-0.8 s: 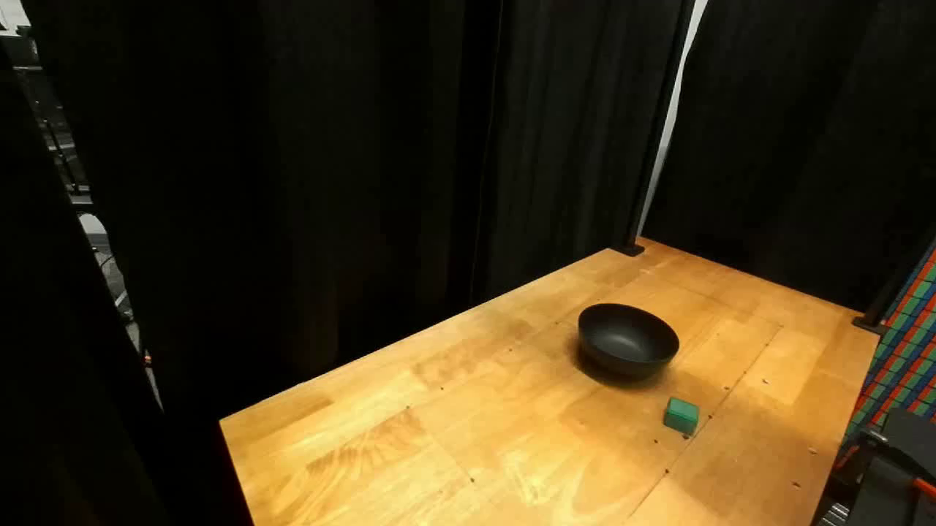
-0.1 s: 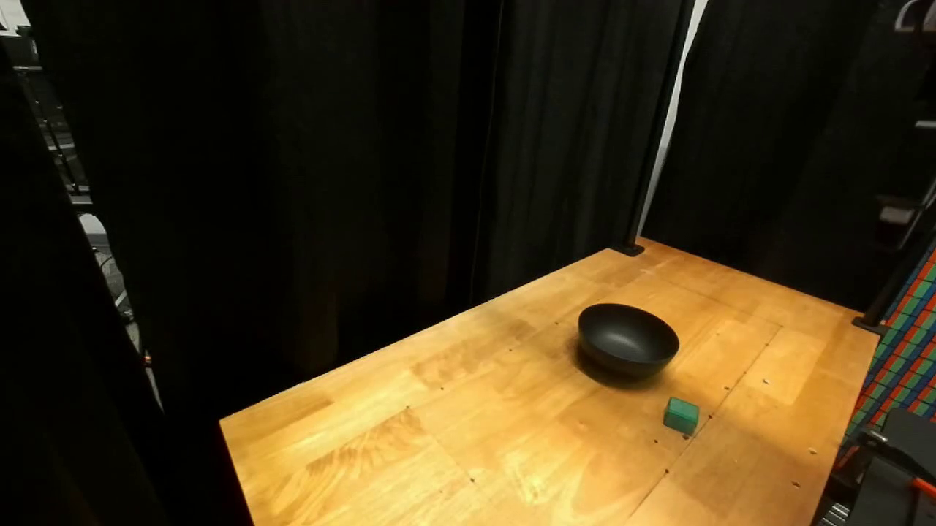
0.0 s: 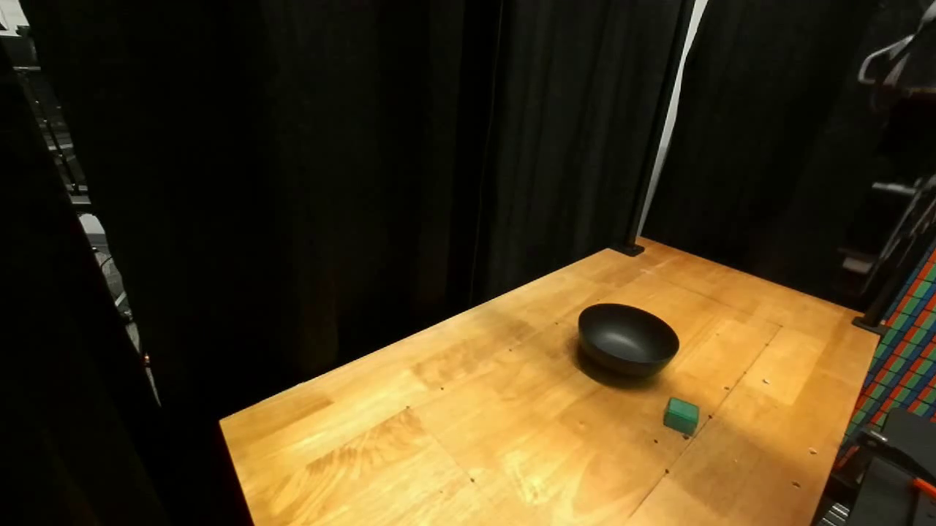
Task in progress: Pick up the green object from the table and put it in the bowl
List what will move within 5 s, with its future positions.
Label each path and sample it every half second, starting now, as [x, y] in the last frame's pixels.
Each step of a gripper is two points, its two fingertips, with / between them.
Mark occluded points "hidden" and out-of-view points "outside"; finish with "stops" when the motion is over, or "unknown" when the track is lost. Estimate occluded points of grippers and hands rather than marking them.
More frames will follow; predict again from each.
green block: [682, 415] [682, 415] [682, 415] [682, 415] [682, 415] [682, 415] [672, 385] [658, 348] [640, 317] [633, 330] [629, 339]
gripper: [881, 263]/[848, 288] [759, 329]/[719, 355] [735, 382]/[694, 406] [736, 414]/[694, 435] [719, 411]/[677, 430] [694, 418]/[664, 432] [687, 413]/[660, 424] [667, 338]/[638, 346] [660, 302]/[624, 314] [670, 324]/[623, 338] [672, 369]/[628, 386]

